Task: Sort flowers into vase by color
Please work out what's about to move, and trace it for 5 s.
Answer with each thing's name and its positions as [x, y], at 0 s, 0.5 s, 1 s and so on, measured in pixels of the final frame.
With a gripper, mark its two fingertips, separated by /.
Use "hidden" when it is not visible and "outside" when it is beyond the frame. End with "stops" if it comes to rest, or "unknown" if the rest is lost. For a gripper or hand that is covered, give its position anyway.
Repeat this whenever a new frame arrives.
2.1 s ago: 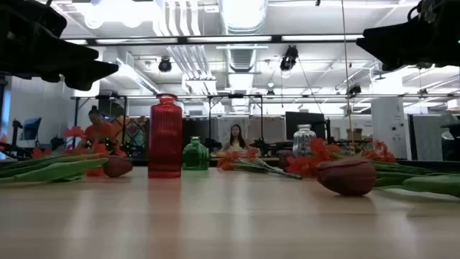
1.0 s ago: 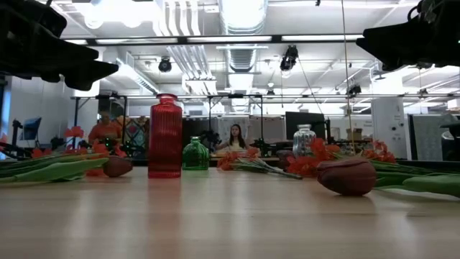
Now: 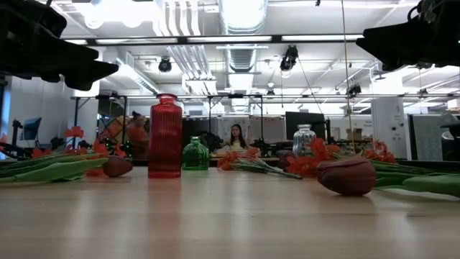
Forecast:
robot's left gripper: [114, 67]/[96, 56] [115, 63]/[97, 52] [115, 39]/[97, 13] [120, 50]/[110, 19] [126, 61]/[118, 27] [151, 21]/outside [161, 33]/[161, 14] [159, 31]/[160, 13] [157, 25]/[158, 6] stops
robot's right gripper: [359, 46]/[352, 52] [359, 46]/[352, 52] [355, 49]/[351, 64] [351, 73]/[351, 85] [359, 59]/[353, 75] [348, 49]/[343, 64] [354, 83]/[352, 92] [379, 122]/[373, 129] [348, 110]/[338, 114] [328, 87]/[324, 90] [325, 88]/[324, 91]

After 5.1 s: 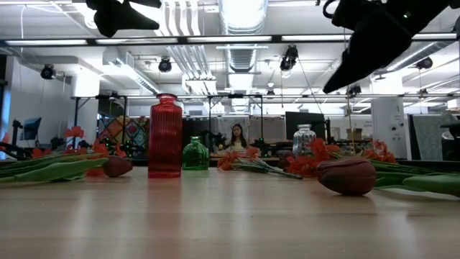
orange-red flower bunch: [346, 161] [346, 161] [346, 161] [345, 160] [346, 154] [344, 157] [342, 161] [342, 161] [342, 160] [341, 141] [329, 95]
dark red tulip: [356, 163] [356, 163] [356, 164] [352, 165] stops
robot's left gripper: [157, 25]/[158, 7] [157, 26]/[158, 8] [158, 30]/[160, 13] [160, 31]/[162, 14] [160, 30]/[162, 13] [160, 30]/[162, 13] [160, 30]/[162, 13] [160, 30]/[162, 13] [160, 30]/[162, 13] [160, 30]/[162, 13] [163, 11]/outside
robot's right gripper: [328, 91]/[326, 94] [389, 138]/[380, 139] [382, 170]/[377, 166] [378, 179]/[376, 175] [377, 172]/[377, 172] [372, 162]/[371, 161] [371, 162]/[369, 161] [370, 165]/[366, 162] [368, 171]/[366, 169] [367, 157]/[366, 157] [331, 70]/[331, 70]

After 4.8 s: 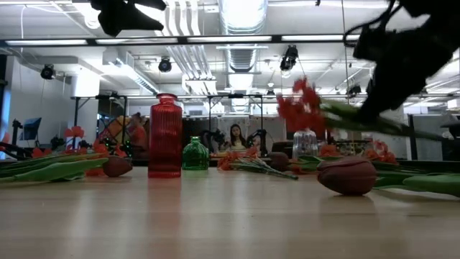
orange-red flower bunch: [341, 115] [311, 65] [281, 14] [230, 14] [188, 11] [184, 12] [180, 14] [176, 15] [173, 18] [168, 30] [165, 38]
robot's left gripper: [161, 25]/[163, 8] [156, 17]/[159, 3] [146, 33]/[149, 23] [128, 43]/[135, 38] [114, 51]/[121, 46] stops
robot's right gripper: [356, 119]/[356, 119] [301, 3]/[301, 3] outside outside outside outside outside outside outside outside outside

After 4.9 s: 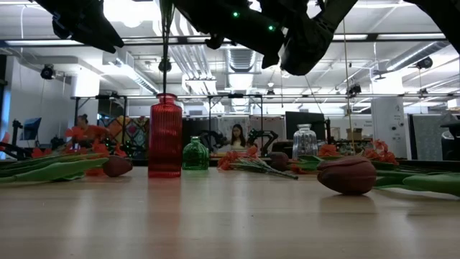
orange-red flower bunch: [166, 35] [162, 50] [157, 70] stops
robot's left gripper: [114, 50]/[122, 46] [114, 50]/[122, 46] [114, 50]/[121, 46] [114, 50]/[122, 46] [115, 51]/[122, 46] [116, 51]/[123, 46] [116, 52]/[123, 44] [100, 45]/[102, 25] [15, 67]/[11, 44] outside outside
robot's right gripper: outside outside [154, 3]/[161, 14] [158, 10]/[168, 23] [190, 1]/[197, 16] [252, 41]/[258, 54] [318, 80]/[312, 88] [356, 114]/[341, 119] [429, 137]/[388, 142] [455, 184]/[413, 177] [424, 194]/[398, 185]

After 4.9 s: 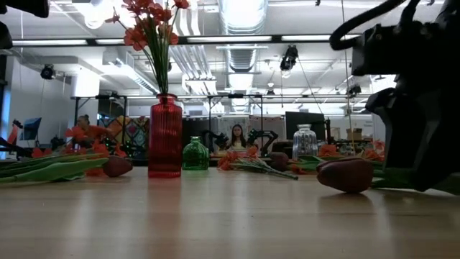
dark red tulip: [391, 178] [399, 178] [377, 129] [354, 81] [316, 56] [273, 37] [239, 22] [239, 25] [241, 27] [244, 29] [228, 38]
robot's left gripper: outside outside outside [3, 88]/[3, 77] [14, 87]/[16, 74] [19, 94]/[22, 85] [18, 95]/[20, 87] [16, 96]/[18, 88] stops
robot's right gripper: [421, 188]/[395, 180] [421, 186]/[411, 184] [411, 174]/[411, 174] [341, 86]/[341, 87] outside outside outside outside outside outside [240, 2]/[240, 2]

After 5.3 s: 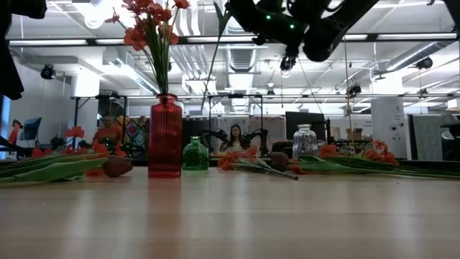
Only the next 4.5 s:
dark red tulip: [218, 43] [213, 55] [212, 60] [212, 61] [211, 61] [208, 61] [207, 65] [206, 72] [205, 77] [204, 79]
robot's left gripper: [16, 96]/[18, 92] [22, 94]/[25, 90] stops
robot's right gripper: [225, 6]/[226, 6] [218, 20]/[218, 20] [218, 28]/[218, 28] [218, 28]/[218, 28] [218, 29]/[218, 29] [213, 28]/[214, 28] [213, 30]/[213, 30] [211, 37]/[211, 37] [208, 44]/[208, 44] [207, 46]/[207, 46]

